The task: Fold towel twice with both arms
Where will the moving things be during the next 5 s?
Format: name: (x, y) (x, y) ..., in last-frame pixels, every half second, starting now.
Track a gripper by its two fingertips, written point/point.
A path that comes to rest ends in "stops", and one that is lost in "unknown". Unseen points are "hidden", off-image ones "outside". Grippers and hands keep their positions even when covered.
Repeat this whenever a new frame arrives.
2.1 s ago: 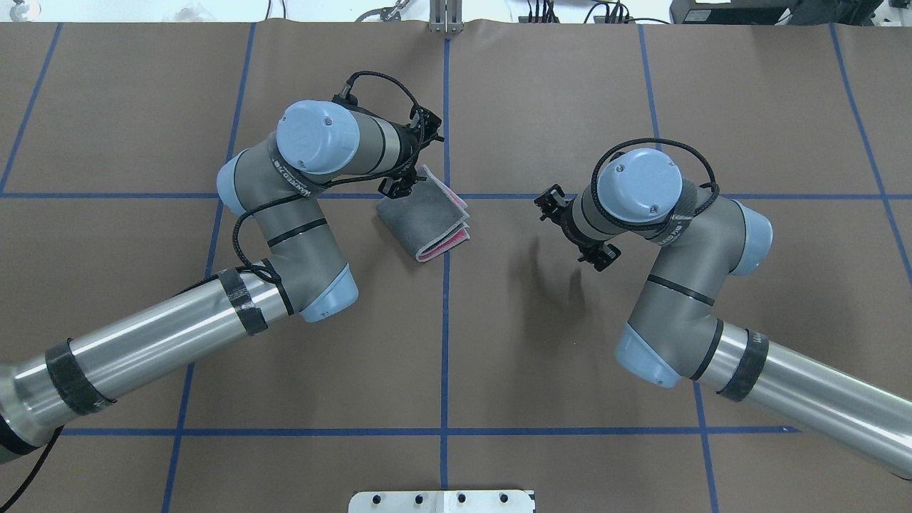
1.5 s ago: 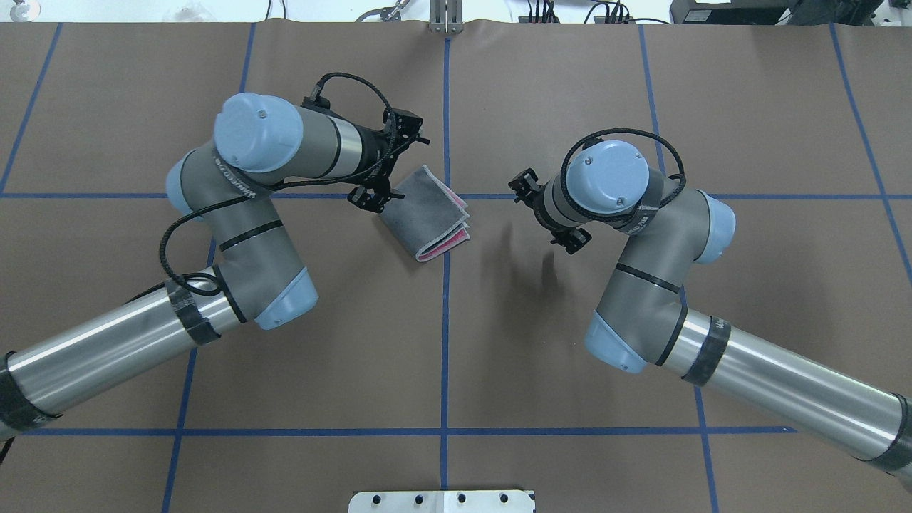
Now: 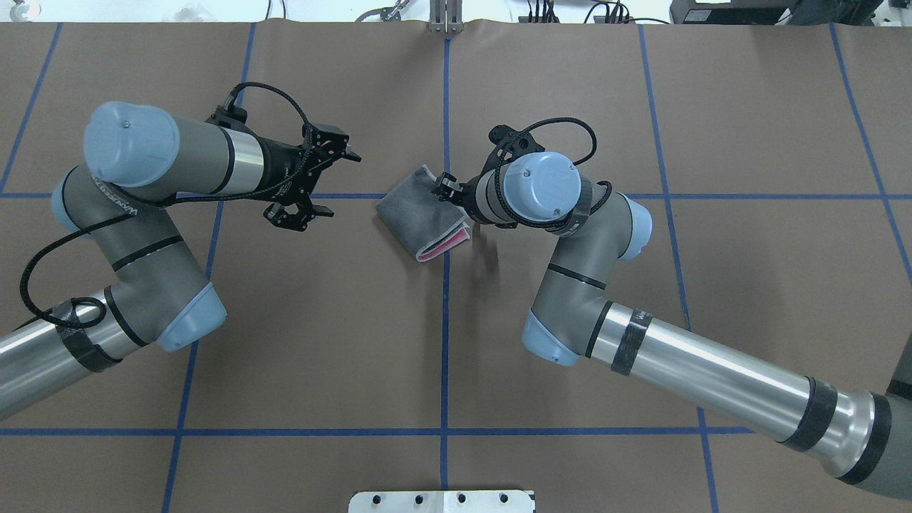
robot's left gripper: (331, 210)/(356, 161) (332, 211)/(357, 161) (332, 212)/(358, 162) (332, 212)/(358, 162) (333, 212)/(358, 163) (334, 212)/(359, 162) (334, 211)/(359, 162) (336, 211)/(361, 160) (340, 210)/(364, 161) (354, 203)/(379, 154) (370, 189)/(395, 140)
robot's right gripper: (445, 196)/(479, 214) (447, 198)/(472, 211) (450, 197)/(468, 206) (452, 197)/(469, 206) (459, 201)/(461, 202) (457, 192)/(457, 192) (456, 198)/(456, 199) (454, 211)/(454, 211) (457, 214)/(458, 214) (455, 213)/(467, 219) (474, 209)/(494, 220)

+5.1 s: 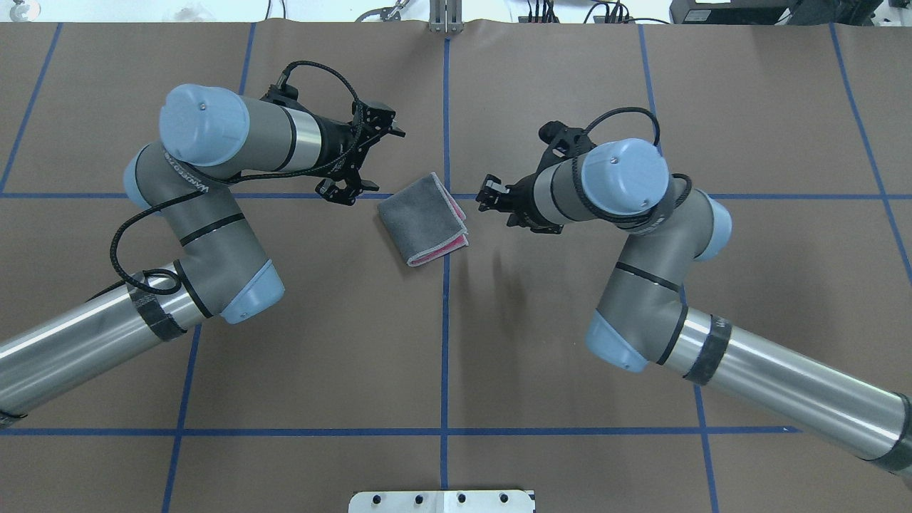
robot's left gripper: (376, 185)/(400, 136) (399, 200)/(420, 156) (407, 223)/(429, 181) (406, 230)/(428, 189) (403, 236)/(425, 193) (390, 242)/(413, 198) (321, 203)/(348, 162) (176, 186)/(218, 167) (11, 170)/(66, 177) outside outside
robot's right gripper: (485, 205)/(511, 219) (519, 184)/(562, 210) (523, 179)/(566, 207) (525, 179)/(567, 206) (526, 179)/(569, 206) (531, 174)/(573, 202) (584, 150)/(628, 174) (715, 137)/(762, 149) (842, 164)/(890, 165) (910, 187)/outside outside

